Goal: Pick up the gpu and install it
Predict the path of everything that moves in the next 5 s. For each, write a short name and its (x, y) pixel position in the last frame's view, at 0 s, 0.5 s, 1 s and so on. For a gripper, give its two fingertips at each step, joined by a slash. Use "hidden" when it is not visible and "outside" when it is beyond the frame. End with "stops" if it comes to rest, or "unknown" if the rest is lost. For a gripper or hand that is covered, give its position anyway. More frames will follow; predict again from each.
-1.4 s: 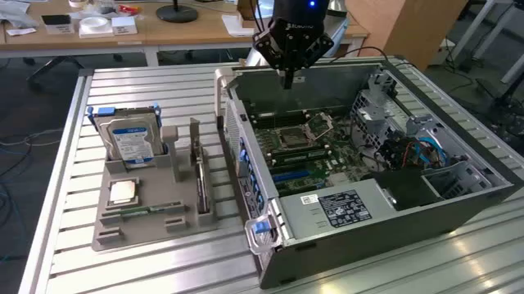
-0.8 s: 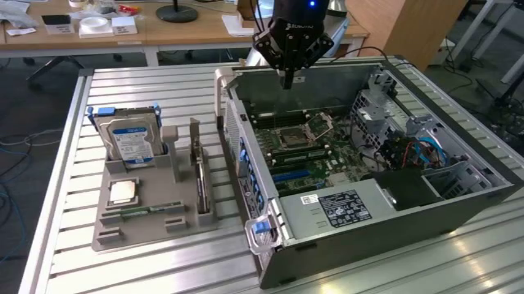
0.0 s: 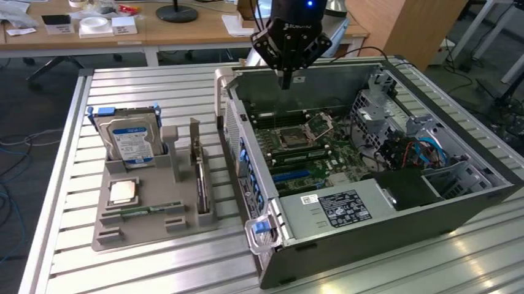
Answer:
gripper: (283, 86)/(282, 86) (280, 87)/(280, 87) (277, 87)/(277, 87) (275, 87)/(274, 87) (271, 87)/(271, 87) (268, 88)/(268, 88) (264, 88)/(264, 88) (261, 88)/(261, 88) (257, 89)/(256, 89) (253, 89)/(252, 89) (249, 89)/(248, 89)

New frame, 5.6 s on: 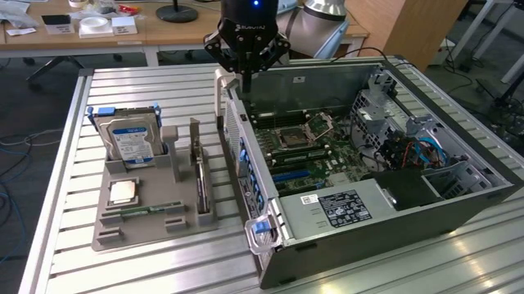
gripper: (245, 90)/(244, 90) (242, 90)/(241, 90) (240, 90)/(240, 90) (238, 90)/(238, 90) (237, 90)/(237, 90) (235, 91)/(234, 91) (235, 91)/(234, 91) (234, 91)/(233, 91) (231, 91)/(231, 91) (228, 91)/(228, 91) (226, 92)/(226, 92)

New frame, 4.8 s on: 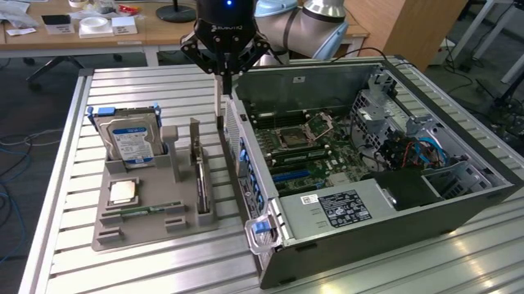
gripper: (227, 92)/(226, 92) (226, 92)/(225, 92) (225, 92)/(224, 92) (224, 92)/(224, 92) (222, 92)/(222, 92) (217, 93)/(217, 93) (210, 94)/(209, 94) (203, 94)/(202, 94) (197, 95)/(197, 95) (193, 96)/(193, 96) (192, 98)/(192, 98)

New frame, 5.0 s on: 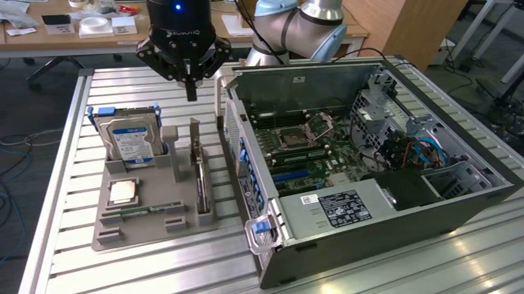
gripper: (192, 98)/(192, 98) (193, 103)/(192, 103) (193, 113)/(192, 113) (192, 114)/(192, 114) (193, 115)/(192, 115) (193, 117)/(192, 117) (191, 118)/(190, 118) (185, 120)/(185, 120) stops

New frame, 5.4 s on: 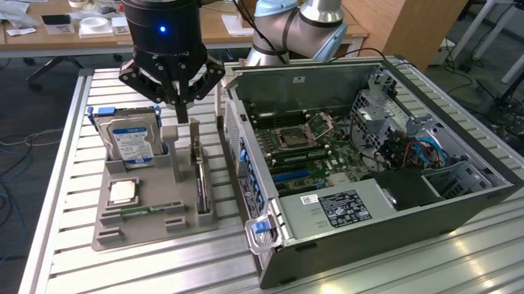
gripper: (184, 120)/(183, 120) (188, 120)/(179, 121) (193, 119)/(174, 121) (193, 119)/(175, 121) (193, 119)/(174, 121) (193, 119)/(175, 121) (193, 122)/(175, 123) (193, 122)/(175, 124) stops

